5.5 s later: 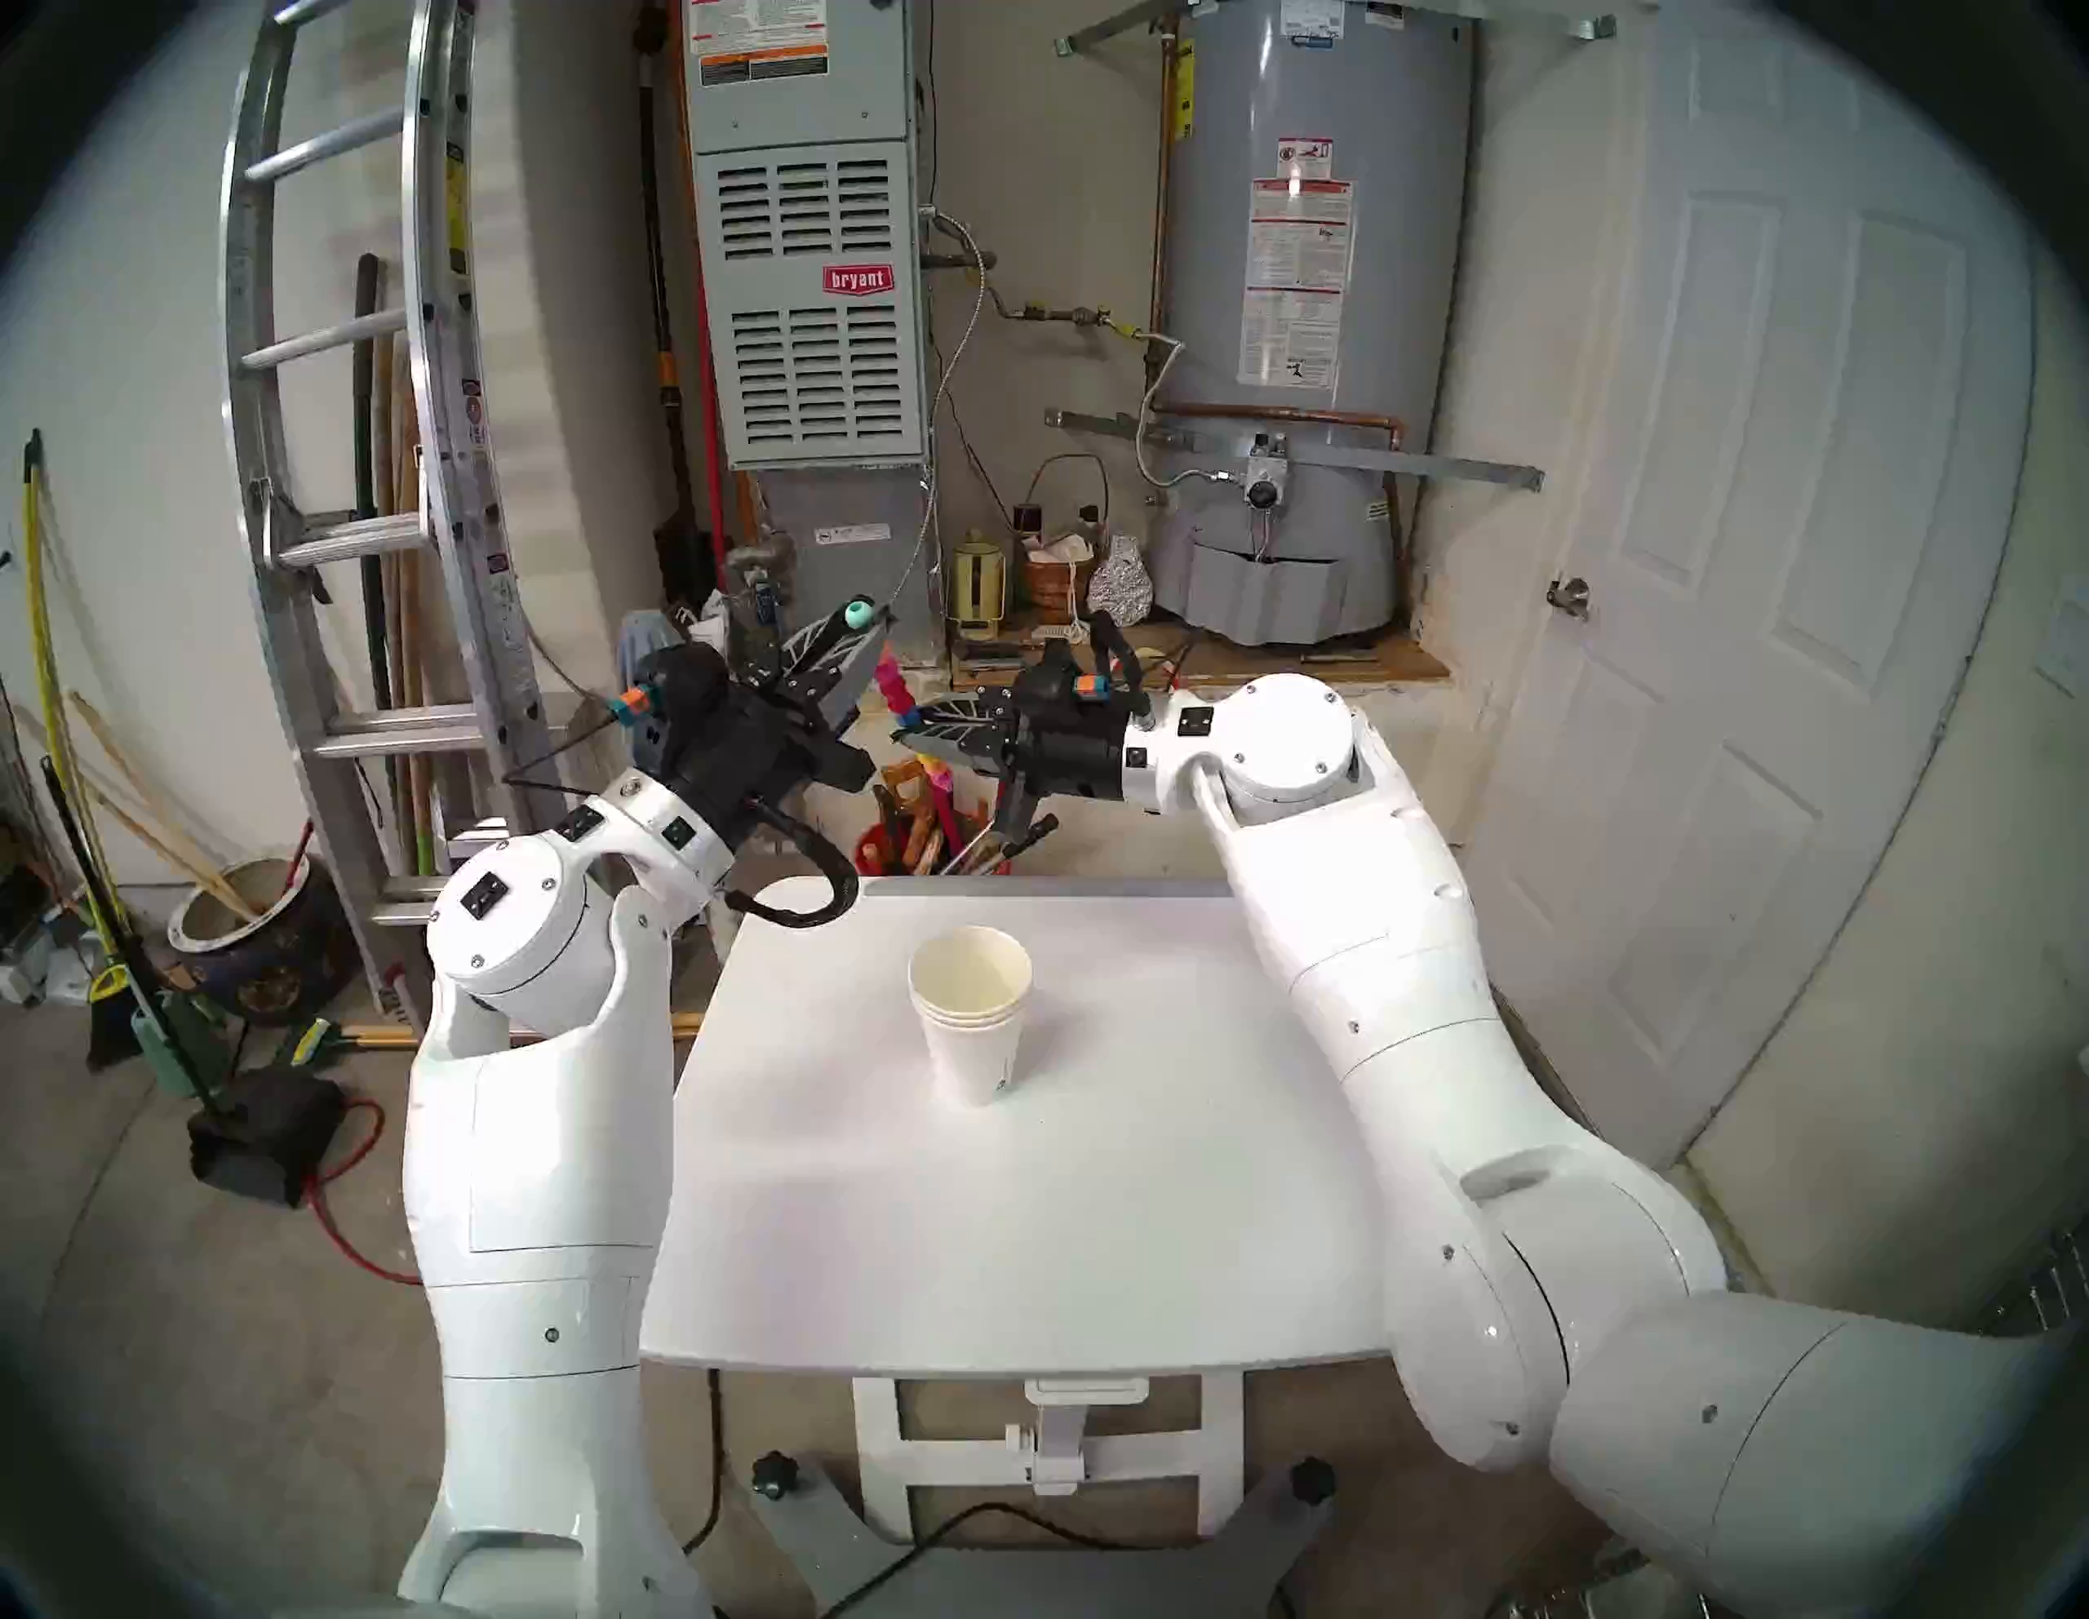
beaded marker section with red and blue end: (924, 754) (928, 761) (922, 763) (895, 735) (855, 672) (875, 669) (898, 672) (914, 766) (930, 859) (947, 920) (963, 964)
beaded marker section with mint green end: (881, 659) (884, 664) (879, 666) (853, 641) (806, 578) (826, 565) (849, 548) (874, 642) (899, 735) (928, 804) (952, 860)
robot's left gripper: (869, 608)/(885, 614) (873, 618)/(888, 624) (871, 609)/(886, 615) (850, 612)/(865, 616) (796, 528)/(812, 532) (815, 514)/(831, 518) (841, 489)/(855, 494) (858, 587)/(873, 594) (901, 690)/(915, 698) (931, 755)/(945, 764) (962, 817)/(975, 826)
robot's right gripper: (902, 714)/(900, 721) (909, 723)/(906, 730) (902, 722)/(900, 729) (905, 645)/(871, 745) (1044, 637)/(998, 725) (1254, 588)/(1177, 636) (1364, 667)/(1277, 693) (1383, 667)/(1290, 688) stops

